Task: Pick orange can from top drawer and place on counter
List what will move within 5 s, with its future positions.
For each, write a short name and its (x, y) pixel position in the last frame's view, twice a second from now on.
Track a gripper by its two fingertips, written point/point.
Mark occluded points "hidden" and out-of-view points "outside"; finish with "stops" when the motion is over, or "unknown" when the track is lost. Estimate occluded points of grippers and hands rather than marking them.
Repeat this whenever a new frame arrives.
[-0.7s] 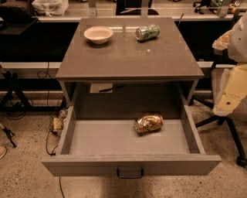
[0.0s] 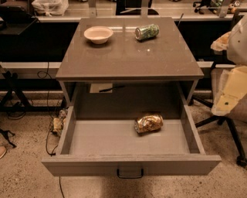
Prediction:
orange can: (149, 123) (149, 123) (149, 123) (149, 123) (149, 123) (149, 124) (149, 126) (150, 127) (150, 130) (154, 127) (165, 111)
robot gripper with yellow fingers: (217, 113)/(212, 47) (207, 116)/(201, 57) (197, 119)/(190, 66) (186, 124)/(178, 77) (173, 132)/(164, 89) (162, 138)/(153, 99) (156, 138)/(150, 108) (150, 138)/(147, 116) (149, 140)/(146, 120) (153, 137)/(151, 117) (165, 123)/(162, 102)

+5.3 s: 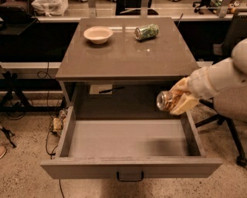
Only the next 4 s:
orange can: (173, 101) (171, 89) (167, 68) (162, 47) (158, 41) (155, 41) (154, 41) (151, 49) (149, 50)
robot gripper with yellow fingers: (173, 113)/(170, 92) (170, 101)/(168, 80) (165, 81)/(164, 60) (161, 61)/(160, 40) (156, 52)/(156, 33) (150, 50)/(152, 33) (149, 49)/(152, 33) (149, 56)/(156, 35) (151, 59)/(164, 27)

